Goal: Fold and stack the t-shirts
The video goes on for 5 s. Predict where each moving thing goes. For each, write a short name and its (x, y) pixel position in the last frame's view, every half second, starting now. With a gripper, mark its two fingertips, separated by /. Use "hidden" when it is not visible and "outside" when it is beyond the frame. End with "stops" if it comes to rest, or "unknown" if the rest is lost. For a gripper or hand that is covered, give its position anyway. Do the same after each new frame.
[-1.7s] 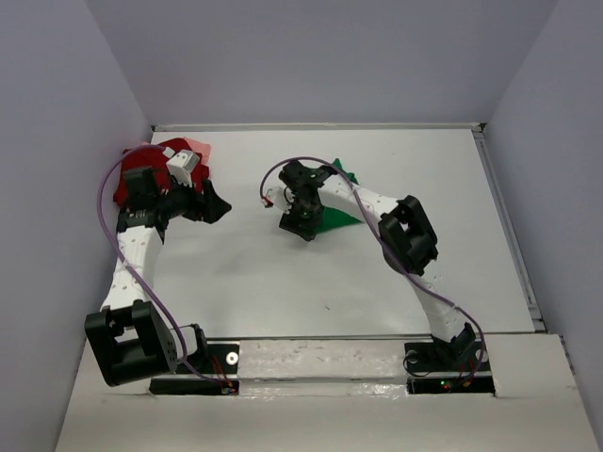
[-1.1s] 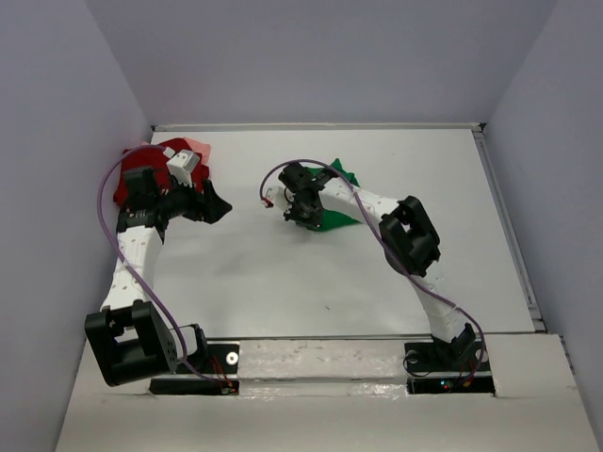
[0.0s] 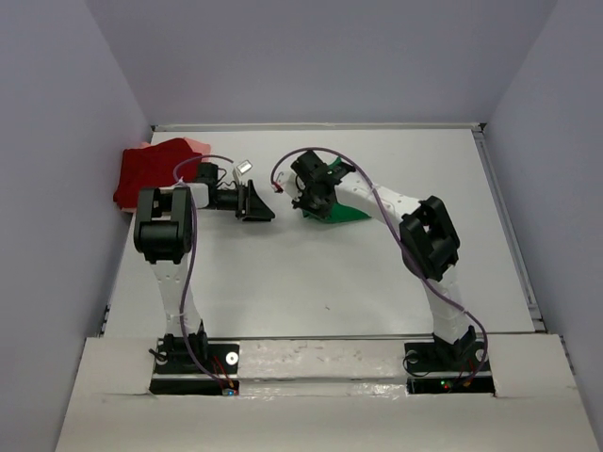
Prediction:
green t-shirt: (334, 194) (334, 194) (334, 193) (334, 193) (336, 195) (337, 198) (337, 198) (332, 198) (322, 197) (308, 196) (281, 195)
robot's left gripper: (271, 218)/(275, 214) (286, 206)/(289, 199) (302, 208)/(303, 199) (304, 205)/(307, 196) (305, 199)/(310, 191) (321, 202)/(327, 194) (322, 198)/(322, 198) (317, 200)/(317, 200) (305, 193)/(305, 193) (288, 197)/(288, 197) (260, 184)/(260, 184)
robot's right gripper: (319, 215)/(320, 214) (317, 214)/(317, 214) (318, 214)/(318, 213) (319, 213)/(319, 212) (319, 209)/(319, 209) (320, 211)/(321, 210) (320, 211)/(321, 211) (320, 212)/(320, 211) (316, 227)/(327, 201) (337, 199)/(353, 172) (350, 208)/(367, 182)

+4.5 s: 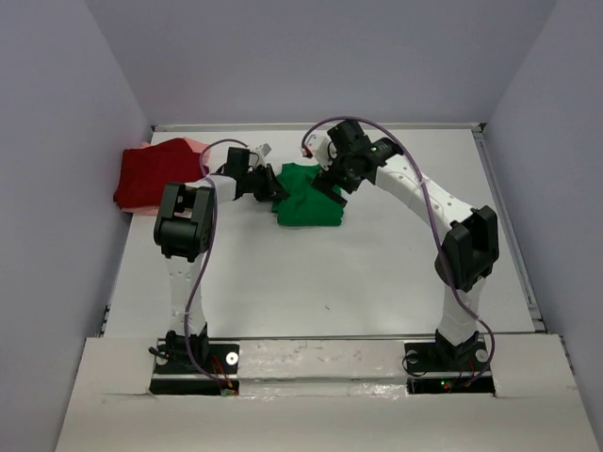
green t-shirt: (308, 196) (281, 195) (254, 195) (235, 194) (226, 191) (223, 187) (214, 184) (207, 177) (204, 170) (203, 165) (204, 164)
robot's left gripper: (288, 197)/(288, 197) (260, 184)/(260, 184) (237, 198)/(237, 198) (214, 193)/(214, 193) (208, 185)/(208, 185) (222, 173)/(222, 173) (199, 166)/(199, 166) (192, 154)/(192, 154) (193, 151)/(193, 151) (196, 143)/(196, 143) (199, 144)/(199, 144)
robot's right gripper: (337, 199)/(353, 172) (350, 208)/(367, 182) (355, 202)/(373, 176) (355, 202)/(373, 176) (354, 204)/(371, 178) (353, 205)/(370, 179) (354, 208)/(370, 182) stops

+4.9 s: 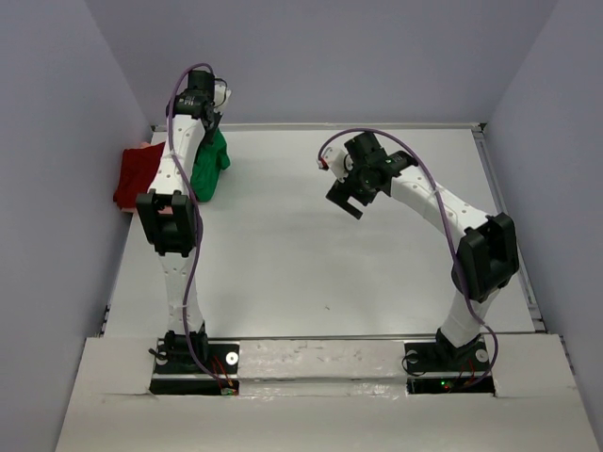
green t-shirt: (205, 164) (196, 163) (187, 163) (185, 168) (178, 165) (178, 168) (177, 169) (170, 169) (166, 167) (163, 167) (160, 166)
robot's left gripper: (198, 143)/(198, 143) (192, 144)/(192, 144) (171, 144)/(171, 144) (166, 153)/(166, 153) (150, 150)/(150, 150) (152, 167)/(152, 167) (144, 165)/(144, 165) (139, 171)/(139, 171) (136, 172)/(136, 172) (136, 173)/(136, 173) (130, 169)/(134, 171)
robot's right gripper: (352, 211)/(368, 184) (352, 212)/(368, 186) (351, 214)/(367, 189) (352, 217)/(367, 192) (353, 225)/(368, 200) (355, 227)/(369, 203) (356, 231)/(370, 207) (357, 233)/(371, 209) (360, 237)/(373, 213) stops

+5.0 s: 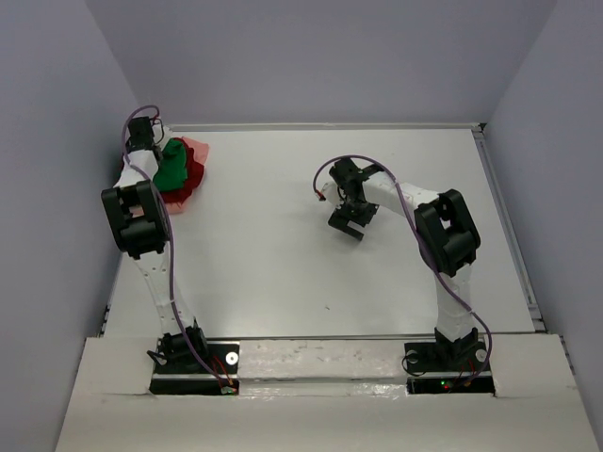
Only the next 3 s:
robot's left gripper: (130, 169)/(134, 171) (114, 158)/(128, 165) (108, 117)/(126, 123) (171, 151)/(195, 160) (204, 197)/(228, 208) (196, 193)/(223, 207) (191, 194)/(219, 208)
robot's right gripper: (361, 238)/(374, 213) (362, 238)/(375, 213) (365, 236)/(378, 212) (397, 199)/(421, 179) (402, 214)/(431, 202) (406, 214)/(437, 204) (406, 215)/(436, 205)

